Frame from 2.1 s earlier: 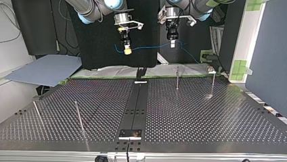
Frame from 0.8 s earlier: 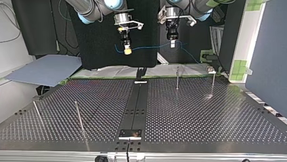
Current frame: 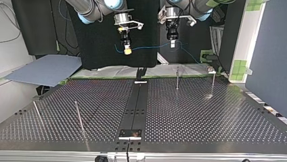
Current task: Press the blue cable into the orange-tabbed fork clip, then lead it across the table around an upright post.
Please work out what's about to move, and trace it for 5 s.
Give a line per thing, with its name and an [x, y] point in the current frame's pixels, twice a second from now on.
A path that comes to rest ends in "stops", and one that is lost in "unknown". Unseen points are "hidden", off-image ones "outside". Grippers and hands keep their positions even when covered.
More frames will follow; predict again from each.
blue cable: [157, 47] [157, 47] [157, 47] [157, 47] [157, 47] [157, 47] [160, 45] [162, 42] [161, 46] [161, 50] [163, 54]
robot's left gripper: [173, 47] [173, 47] [173, 47] [173, 47] [173, 47] [173, 47] [177, 44] [178, 42] [179, 45] [184, 47] [186, 50]
robot's right gripper: [128, 52] [128, 52] [128, 52] [128, 52] [128, 51] [128, 51] [133, 50] [133, 41] [130, 47] [131, 57] [133, 60]

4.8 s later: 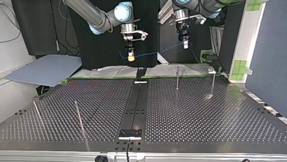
blue cable: [162, 51] [164, 57] [165, 58] [165, 63] [165, 67] [166, 69] [168, 70] stops
robot's left gripper: [186, 48] [187, 57] [192, 59] [184, 58] [182, 61] [183, 64] [187, 67] [188, 67] [187, 65] [186, 66] [187, 69]
robot's right gripper: [132, 58] [134, 62] [134, 63] [137, 64] [138, 64] [140, 65] [141, 68] stops

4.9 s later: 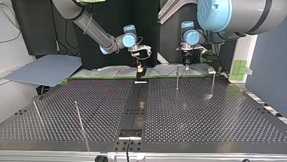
robot's left gripper: [187, 69] [186, 68] [185, 70] [185, 70] [186, 75] [188, 77] [189, 77] [187, 75] [183, 68] [184, 67] [183, 66]
robot's right gripper: [140, 69] [139, 67] [137, 67] [136, 67] [136, 70] [133, 74] stops

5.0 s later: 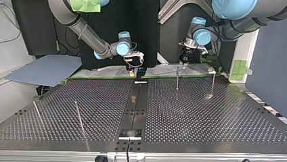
robot's left gripper: [183, 66] [182, 67] [180, 66] [178, 64] [178, 64] [179, 66] [179, 66] [175, 67] [172, 67] [171, 71] [169, 72]

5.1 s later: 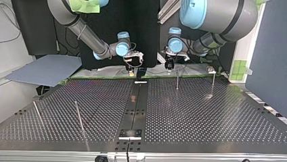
robot's left gripper: [169, 72] [169, 75] [167, 75] [167, 74] [165, 75] [165, 75] [165, 74] [164, 74] [166, 73] [166, 74] [162, 73]

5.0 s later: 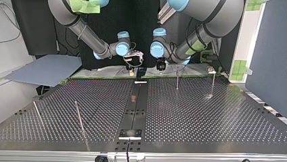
blue cable: [160, 73] [160, 72] [161, 72] [161, 72] [161, 72] [161, 72] [161, 72] [161, 72] [159, 74] [157, 76] [156, 80]
robot's left gripper: [162, 73] [161, 74] [162, 72] [163, 73] [162, 71] [162, 73] [162, 73] [163, 73] [159, 74] [157, 75] [158, 78]
robot's right gripper: [132, 73] [132, 73] [132, 73] [132, 72] [132, 72] [132, 72] [132, 72] [132, 72] [130, 75] [128, 80] [124, 85]

